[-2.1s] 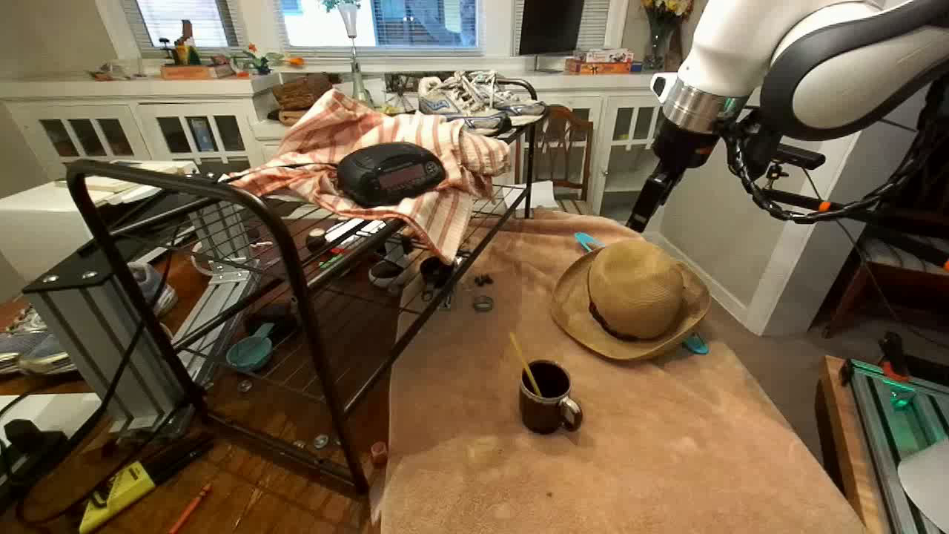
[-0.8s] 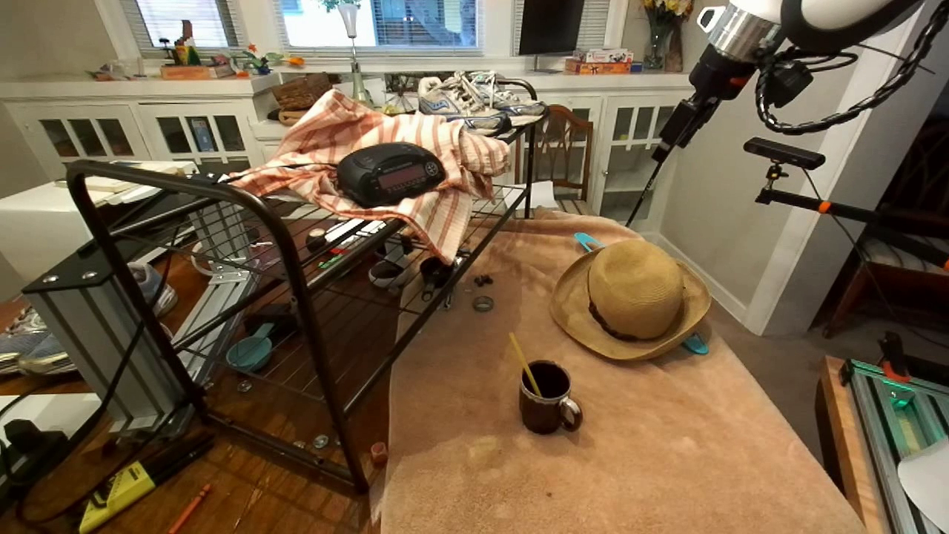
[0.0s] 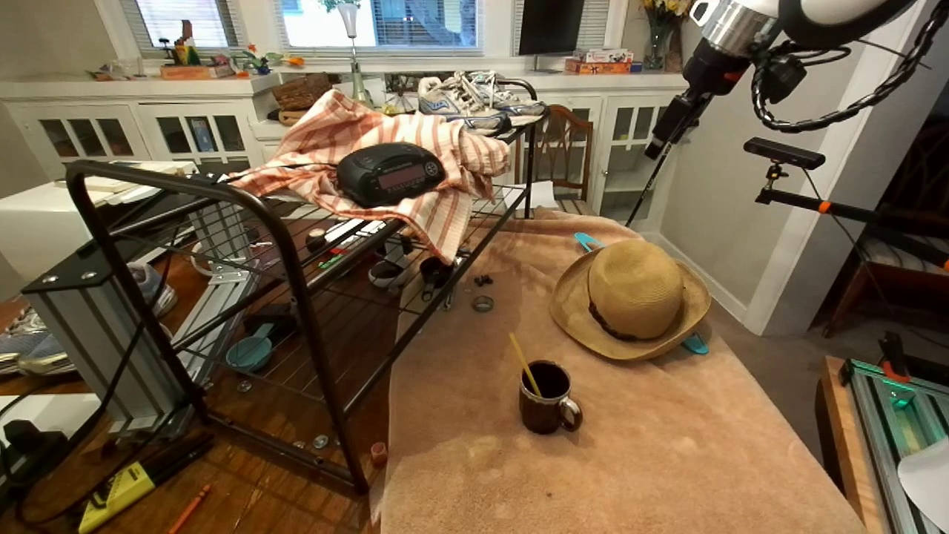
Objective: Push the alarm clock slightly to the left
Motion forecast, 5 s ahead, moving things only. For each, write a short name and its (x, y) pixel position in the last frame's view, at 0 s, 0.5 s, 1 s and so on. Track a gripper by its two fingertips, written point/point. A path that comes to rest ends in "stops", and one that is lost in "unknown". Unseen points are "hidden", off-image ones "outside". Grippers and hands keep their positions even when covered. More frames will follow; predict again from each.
gripper: (671, 141)/(651, 157) (634, 120)/(612, 139) (590, 81)/(557, 93) (522, 83)/(470, 86) (493, 85)/(436, 85) (489, 82)/(432, 83) (420, 87)/(364, 97) (378, 97)/(324, 109) (367, 123)/(332, 134) (382, 146)/(376, 148) (409, 151)/(409, 151)

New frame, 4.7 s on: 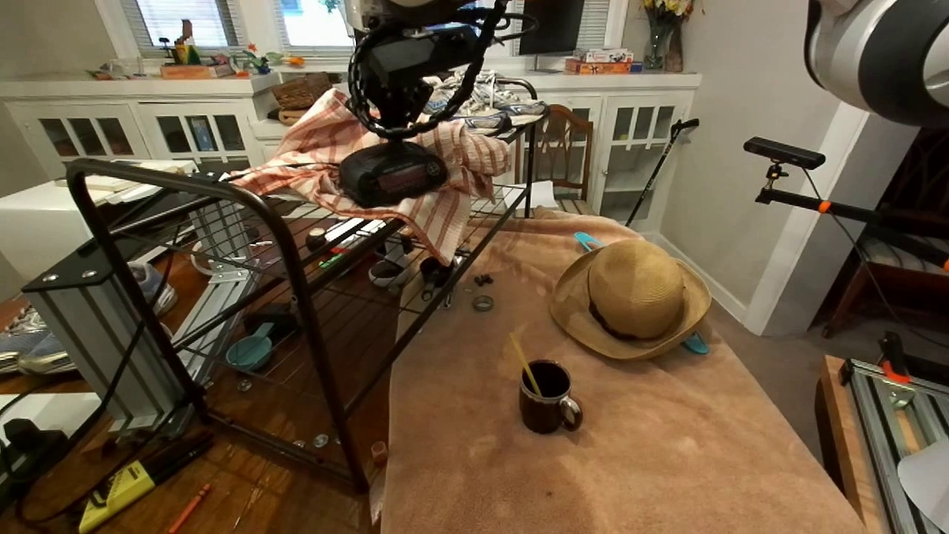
black alarm clock: (393, 174) (375, 185) (357, 196) (337, 208) (303, 224) (291, 224) stops
orange and white striped cloth: (384, 166) (381, 168) (379, 170) (375, 174) (370, 179) stops
gripper: (398, 148)/(397, 149) (409, 156)/(408, 156) (400, 175)/(399, 175) (379, 182)/(378, 182) (357, 193)/(356, 193) (338, 182)/(326, 183) (374, 104)/(338, 107) (405, 52)/(379, 55) (435, 64)/(418, 69) (462, 71)/(451, 75) (501, 94)/(493, 99)

